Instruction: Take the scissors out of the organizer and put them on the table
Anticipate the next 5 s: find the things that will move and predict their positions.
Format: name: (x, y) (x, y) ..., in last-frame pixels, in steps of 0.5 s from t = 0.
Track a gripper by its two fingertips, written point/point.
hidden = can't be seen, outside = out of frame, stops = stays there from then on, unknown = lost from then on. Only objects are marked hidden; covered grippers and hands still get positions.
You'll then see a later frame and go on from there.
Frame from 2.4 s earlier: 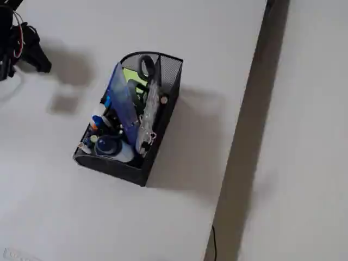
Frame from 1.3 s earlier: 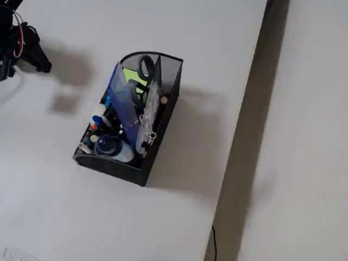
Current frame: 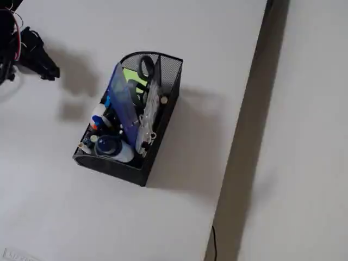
black-handled scissors: (142, 89) (142, 89) (142, 89) (143, 89) (145, 90) (122, 60) (99, 30) (77, 20) (54, 39) (32, 57) (39, 78)
black robot gripper: (53, 80)/(58, 76) (82, 78)/(89, 70) (111, 77)/(120, 64) (133, 79)/(142, 66) (145, 87)/(152, 80) outside outside outside outside (16, 70)/(26, 63) (28, 98)/(37, 89)

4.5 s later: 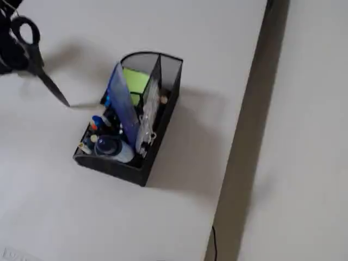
black-handled scissors: (32, 57) (39, 78) (50, 91) (61, 103) (70, 114) stops
black robot gripper: (16, 70)/(26, 63) (28, 98)/(37, 89) (33, 90)/(45, 84) (39, 81)/(53, 80) (43, 74)/(58, 76) (42, 76)/(52, 75) (41, 77)/(46, 74) stops

